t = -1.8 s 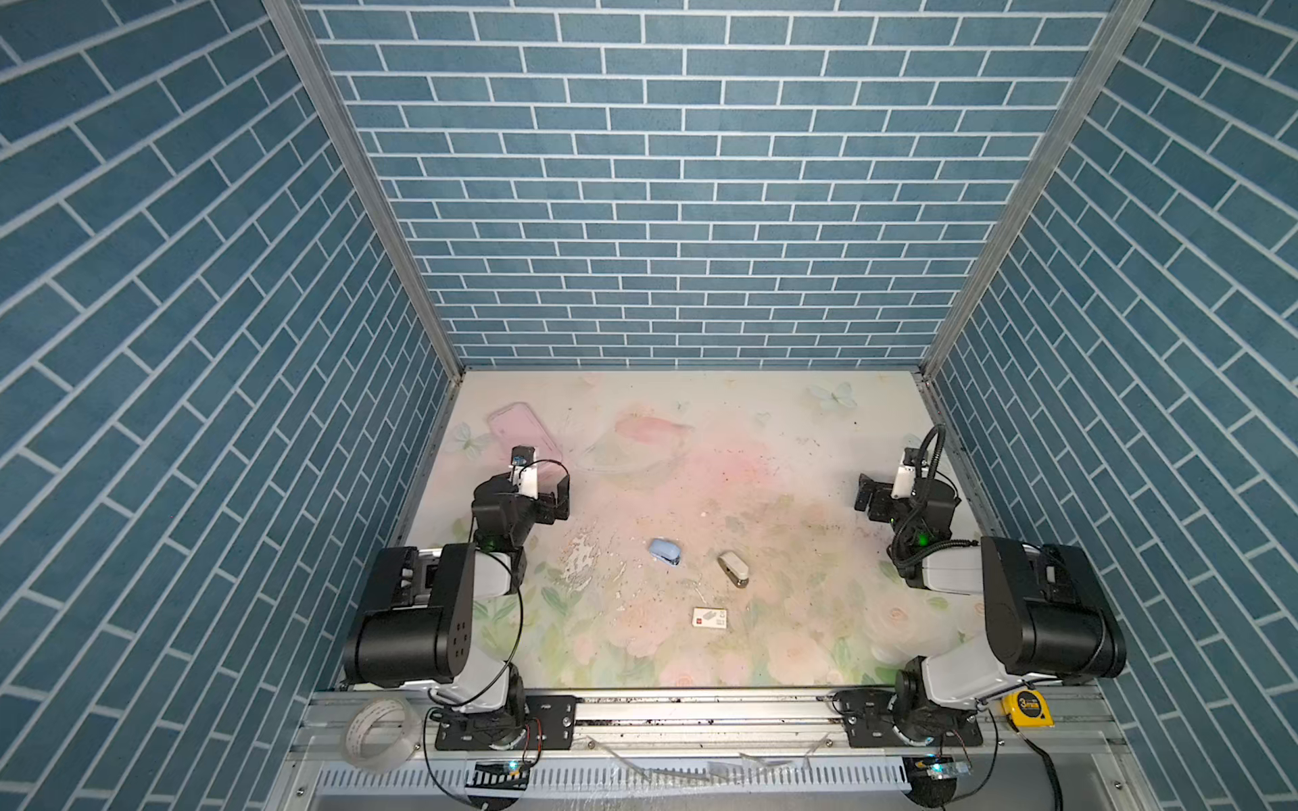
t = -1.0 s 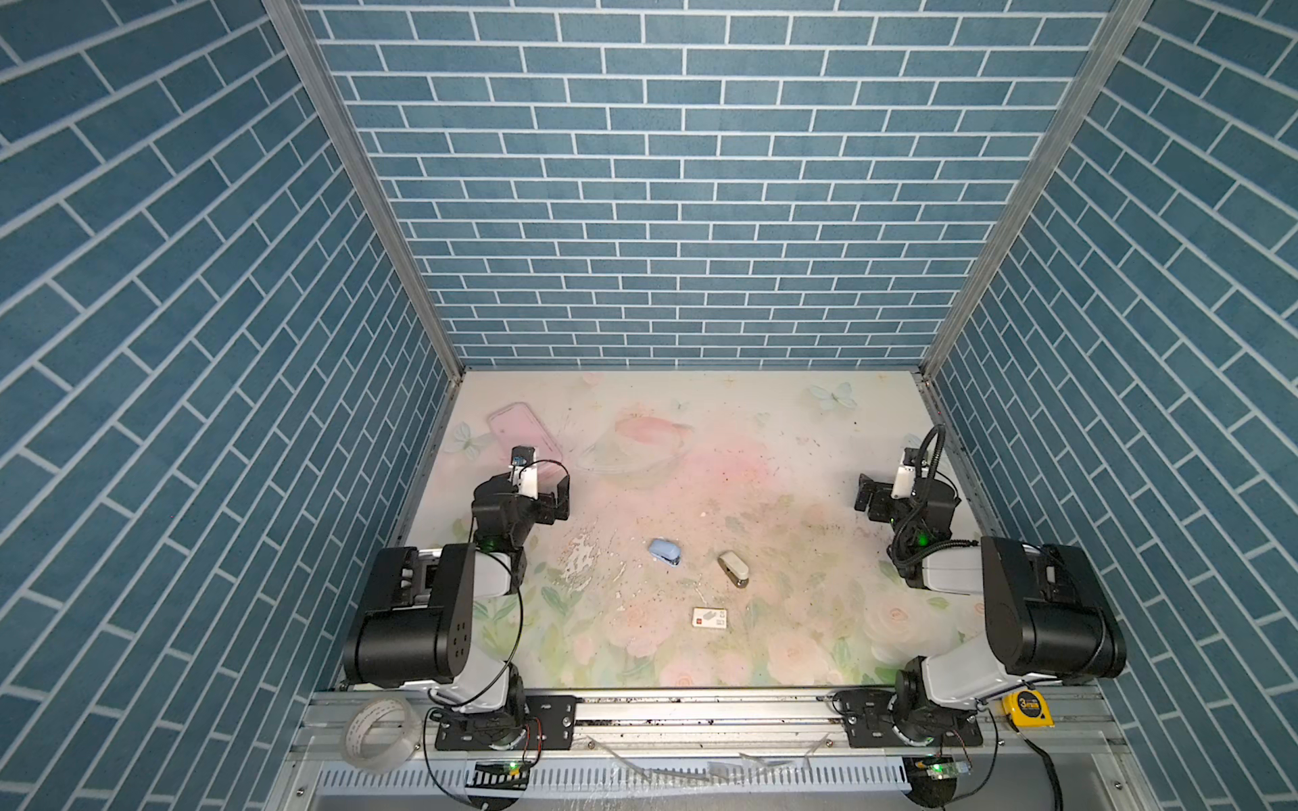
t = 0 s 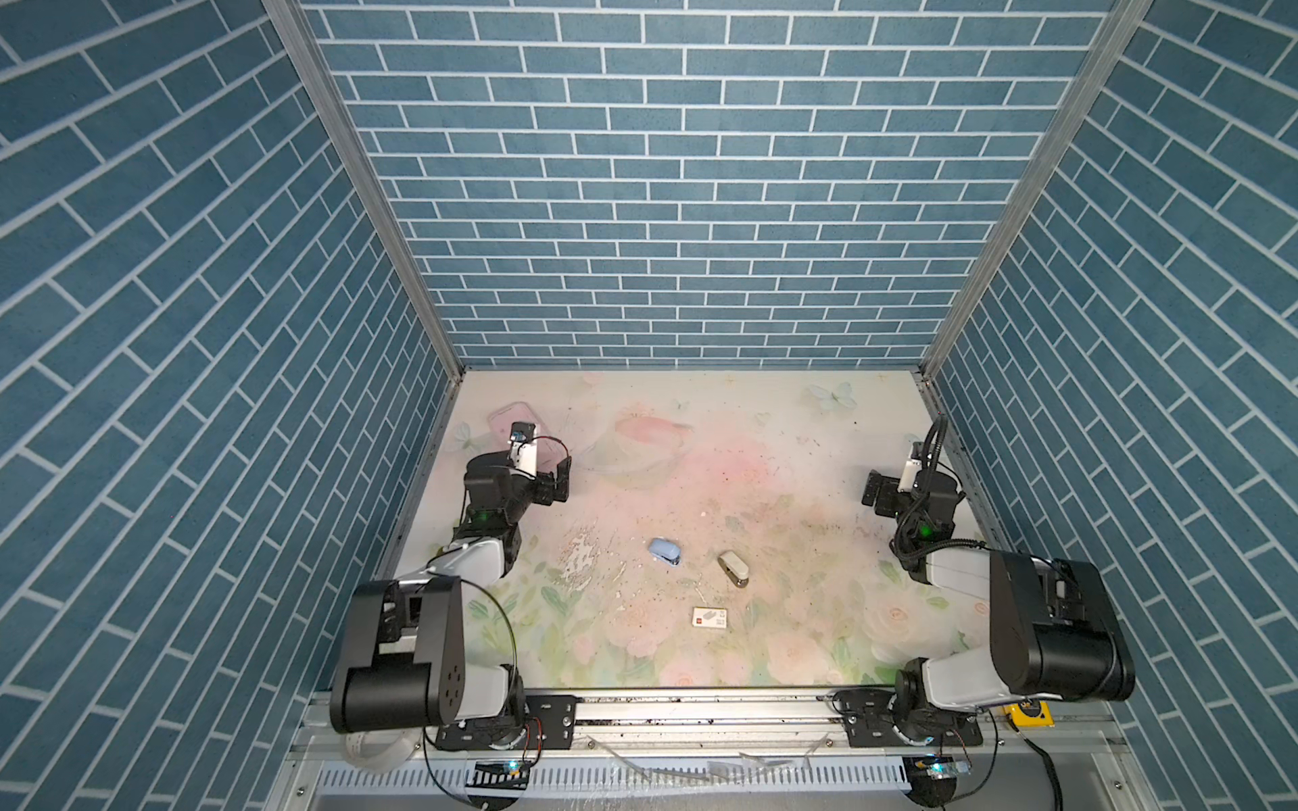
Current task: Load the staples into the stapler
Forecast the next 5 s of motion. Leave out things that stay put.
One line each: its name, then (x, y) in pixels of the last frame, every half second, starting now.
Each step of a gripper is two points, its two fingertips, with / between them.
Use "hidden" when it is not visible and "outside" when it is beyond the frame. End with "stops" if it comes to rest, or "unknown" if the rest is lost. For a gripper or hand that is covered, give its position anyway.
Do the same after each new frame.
robot's left gripper: (521, 451)/(569, 460) (578, 465)/(615, 498) (660, 537)/(675, 589) (685, 576)/(691, 627) (702, 590)/(706, 632) (706, 605)/(710, 639) (722, 614)/(723, 634) (741, 606)/(744, 640) (725, 612)/(728, 647) (729, 616)/(732, 639) (734, 618)/(736, 638)
robot's right gripper: (872, 472)/(922, 481) (854, 456)/(900, 469) (809, 527)/(839, 542) (812, 544)/(837, 563) (805, 558)/(826, 576) (807, 559)/(827, 576) (812, 558)/(831, 575) (807, 568)/(825, 587) (793, 582)/(805, 599) (779, 600)/(790, 614) (757, 609)/(769, 622)

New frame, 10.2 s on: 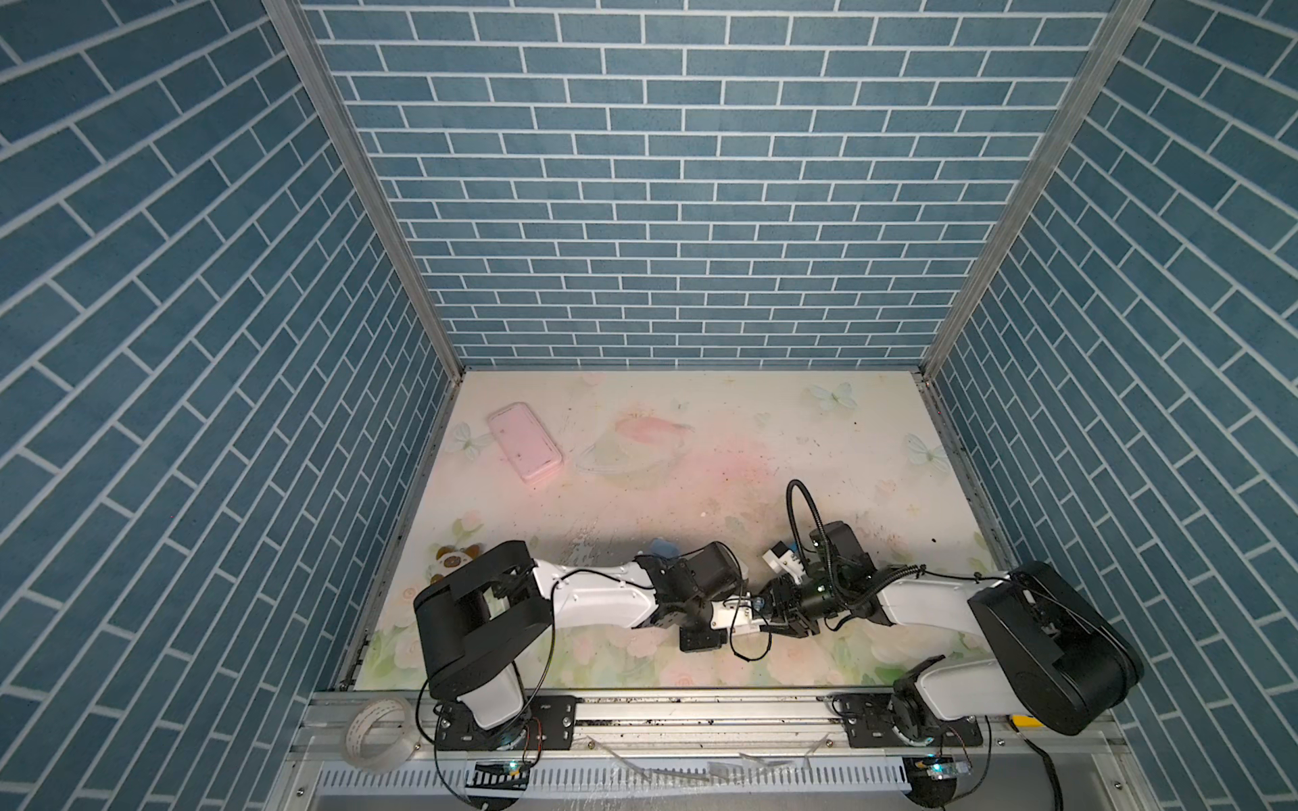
white staple box sleeve: (736, 626) (734, 626) (732, 626) (730, 626) (729, 626) (730, 626) (750, 623) (766, 621) (793, 612) (795, 604) (781, 610)
robot's right gripper: (741, 616)/(753, 627) (739, 612)/(751, 623) (737, 613)/(748, 623) (735, 614)/(746, 624) (736, 613)/(747, 623) (739, 613)/(752, 623) (750, 610)/(764, 620) (761, 610)/(776, 621) (781, 603)/(803, 614) (779, 592)/(803, 604) (767, 596)/(796, 610)

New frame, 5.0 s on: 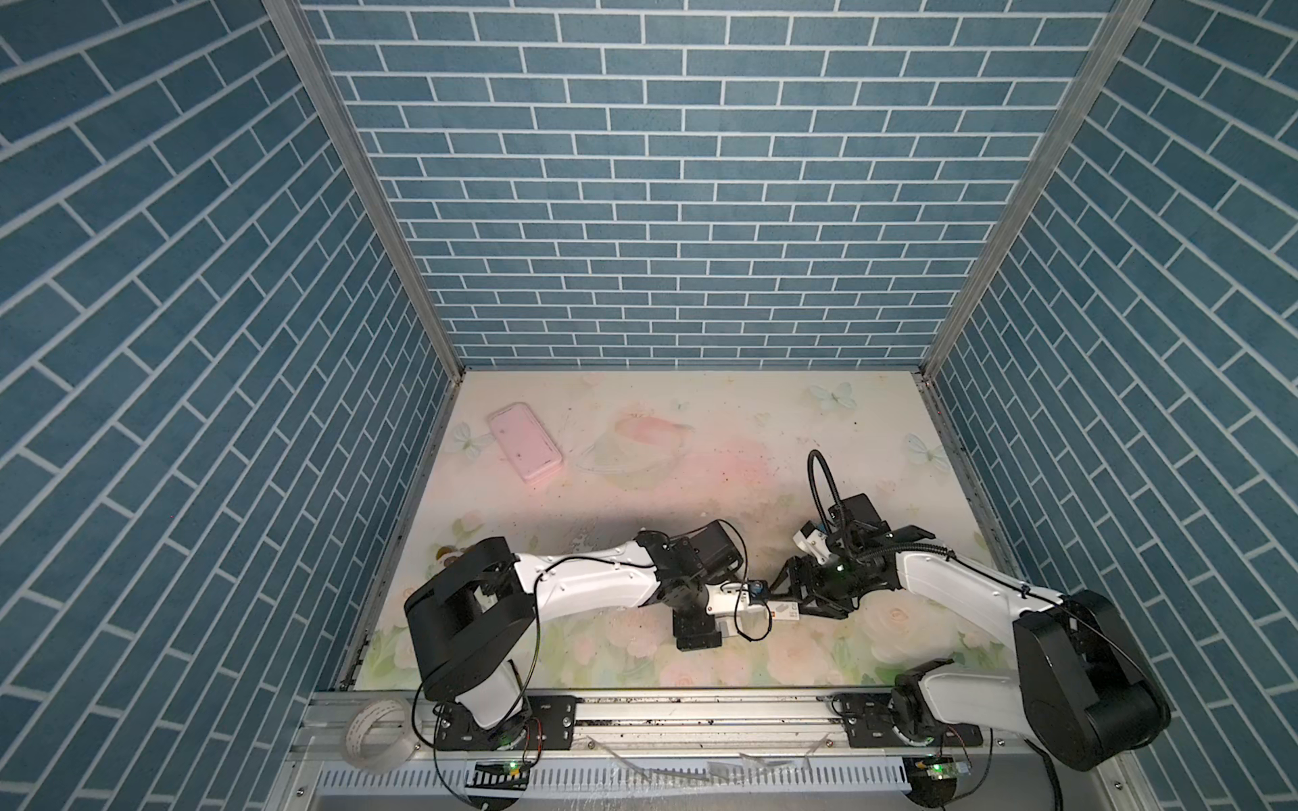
beige mini stapler: hidden hidden hidden (734, 568) (734, 568) (734, 568) (734, 568) (734, 568) (734, 568) (748, 541) (760, 530)
robot's left gripper: (710, 597)/(713, 645) (711, 581)/(715, 630) (731, 532)/(733, 578) (735, 534)/(728, 575) (744, 550)/(734, 583) (743, 556)/(734, 581) (743, 564)/(736, 580) (745, 562)/(737, 581) (742, 566)/(739, 577) (760, 529)/(758, 542) (773, 518)/(773, 530)
robot's right gripper: (767, 596)/(796, 610) (779, 585)/(814, 598) (795, 545)/(821, 558) (802, 533)/(821, 544) (816, 550)/(833, 561) (822, 547)/(838, 558) (824, 543)/(838, 555) (824, 543)/(838, 554) (817, 546)/(830, 558) (799, 537)/(807, 549) (787, 530)/(791, 539)

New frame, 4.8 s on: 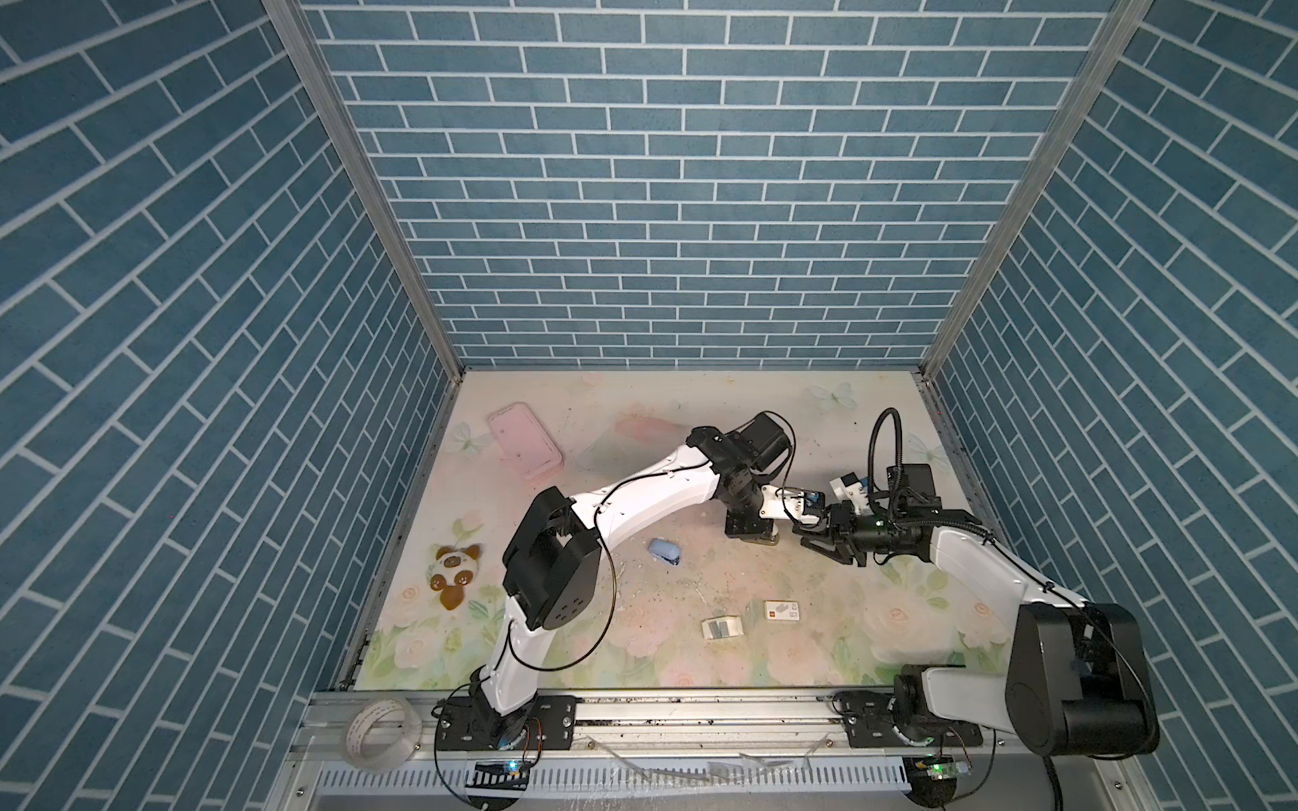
beige mini stapler: (759, 533) (763, 526) (765, 523) (767, 516) (770, 510) (772, 504) (753, 497) (755, 503) (771, 513) stops
robot's left gripper: (767, 524)/(766, 537) (771, 515)/(772, 528) (775, 510)/(775, 522) (778, 498)/(780, 510) (781, 495)/(783, 507) (796, 482)/(800, 494) (776, 479)/(780, 489) (770, 473)/(773, 480) (784, 479)/(785, 484) stops
robot's right gripper: (793, 529)/(800, 540) (783, 527)/(787, 534) (782, 526)/(784, 532) (781, 523)/(783, 528) (779, 518)/(781, 523) (772, 517)/(774, 522) (779, 525)/(789, 536) (773, 508)/(782, 511) (766, 503)/(773, 503) (760, 504)/(763, 504) (757, 506)/(760, 506)

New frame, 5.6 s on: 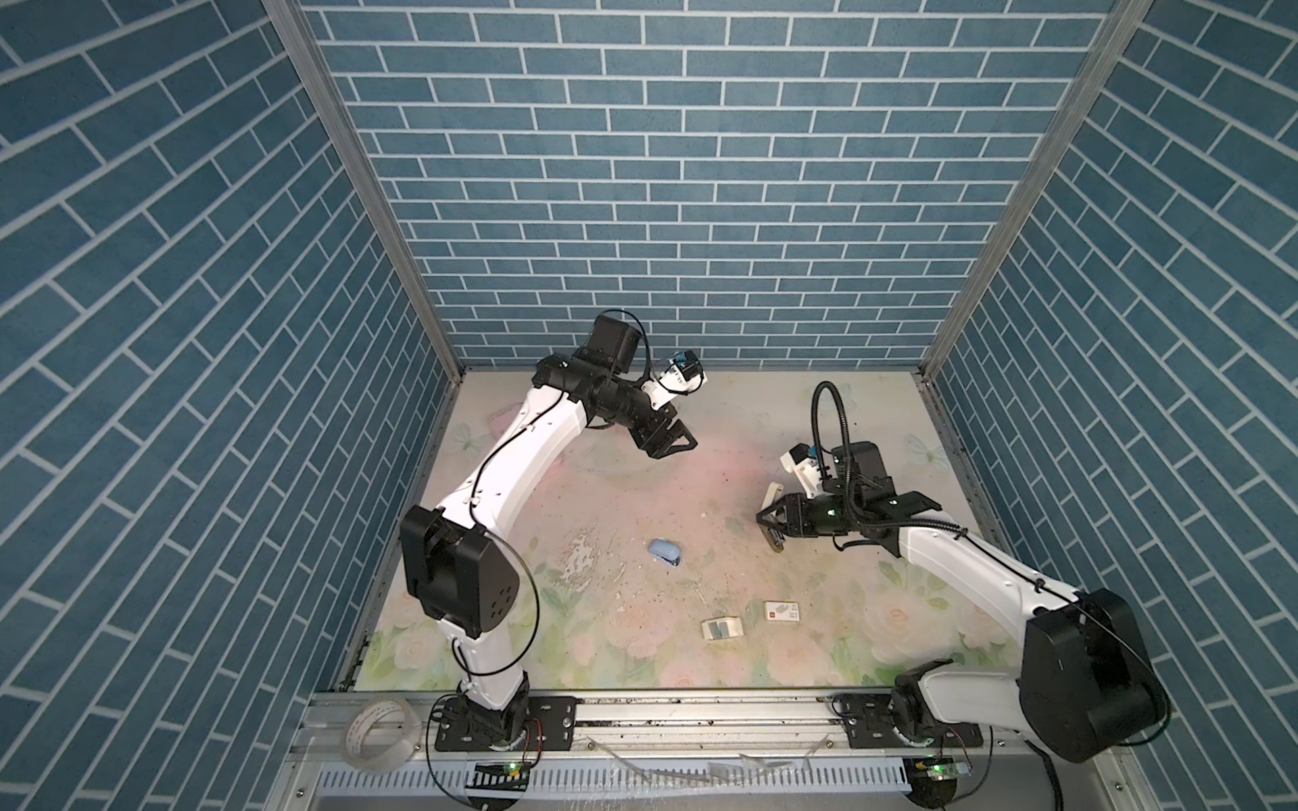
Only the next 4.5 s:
robot's left gripper: (675, 414)/(694, 444) (660, 439)/(676, 470) (661, 451)/(675, 481) (663, 461)/(676, 490) (663, 478)/(670, 509) (676, 522)/(674, 553) (676, 533)/(670, 561) (674, 545)/(670, 563) (673, 548)/(670, 561) (688, 526)/(687, 540)
robot's right gripper: (757, 518)/(765, 518) (752, 539)/(763, 536) (755, 536)/(767, 533) (749, 541)/(771, 534) (757, 548)/(785, 539) (768, 565)/(793, 562) (780, 563)/(802, 567) (781, 561)/(801, 565) (782, 560)/(800, 564) (768, 535)/(783, 539)

